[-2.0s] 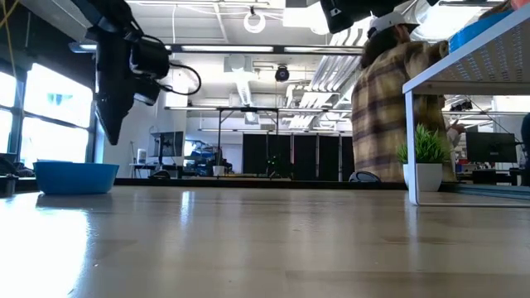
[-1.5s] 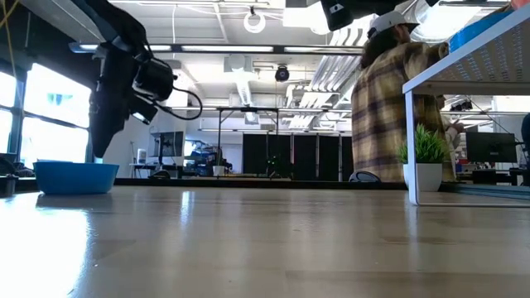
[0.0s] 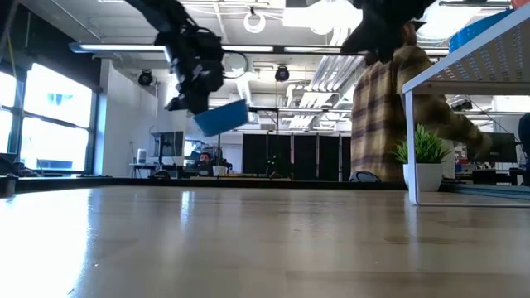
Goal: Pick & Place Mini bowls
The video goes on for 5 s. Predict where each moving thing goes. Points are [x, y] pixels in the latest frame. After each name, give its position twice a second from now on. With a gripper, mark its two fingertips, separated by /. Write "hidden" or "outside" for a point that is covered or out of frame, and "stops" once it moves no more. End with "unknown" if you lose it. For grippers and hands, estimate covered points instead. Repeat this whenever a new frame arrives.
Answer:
blue mini bowl: [222, 118] [263, 104] [269, 107] [267, 108] [269, 108] [274, 106] [285, 103] [306, 80] [372, 30] [441, 1] [468, 3]
robot's left gripper: [205, 123]/[205, 123] [250, 118]/[250, 118] [256, 123]/[256, 123] [251, 124]/[251, 124] [254, 122]/[254, 122] [257, 119]/[258, 118] [259, 107]/[262, 100] [248, 81]/[249, 79] [213, 74]/[213, 74] [206, 80]/[206, 80] [206, 81]/[206, 81]
robot's right gripper: [340, 47]/[340, 48] [333, 57]/[331, 60] [309, 77]/[301, 75] [295, 87]/[287, 82] [298, 94]/[289, 88] [300, 102]/[299, 101] [303, 103]/[303, 103] [313, 85]/[313, 85] [378, 11]/[378, 11] outside outside

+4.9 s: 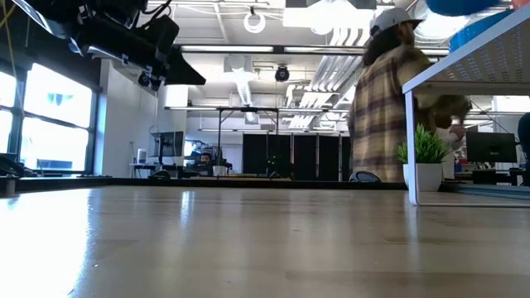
blue mini bowl: [464, 0] [484, 14] [489, 20] [487, 25] [485, 31] [485, 31] [486, 30] [487, 26] [488, 23] [489, 21] [491, 27]
robot's left gripper: [206, 81]/[206, 81] [206, 81]/[206, 81] [205, 83]/[205, 83] [205, 83]/[205, 83] [205, 82]/[205, 82] [207, 75]/[207, 75] [205, 75]/[205, 75] [175, 86]/[175, 86] [147, 77]/[147, 77] [143, 80]/[143, 80] [143, 79]/[143, 79]
robot's right gripper: outside outside outside outside outside outside [348, 34]/[348, 34] [384, 38]/[384, 38] [399, 55]/[399, 55] [405, 48]/[405, 48] [406, 20]/[406, 20]

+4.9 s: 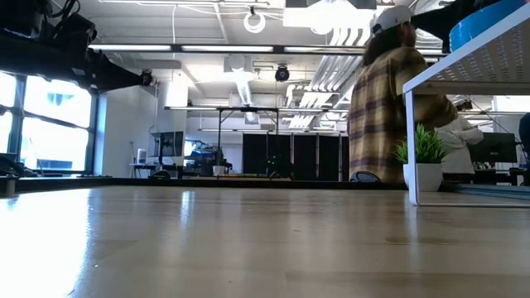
blue mini bowl: [491, 27] [491, 26] [495, 25] [502, 23] [503, 22] stops
blue mini bowl: [491, 35] [490, 35] [495, 33] [501, 31] [503, 31] stops
robot's left gripper: [143, 79]/[143, 79] [143, 82]/[143, 82] [143, 82]/[143, 82] [142, 84]/[142, 84] [142, 84]/[142, 84] [142, 85]/[142, 85] [146, 95]/[146, 95] [146, 99]/[146, 99] stops
robot's right gripper: [408, 25]/[408, 25] [387, 52]/[387, 52] [386, 48]/[386, 48] [386, 57]/[386, 57] [388, 63]/[388, 63] [400, 80]/[400, 80] [400, 95]/[400, 95] stops

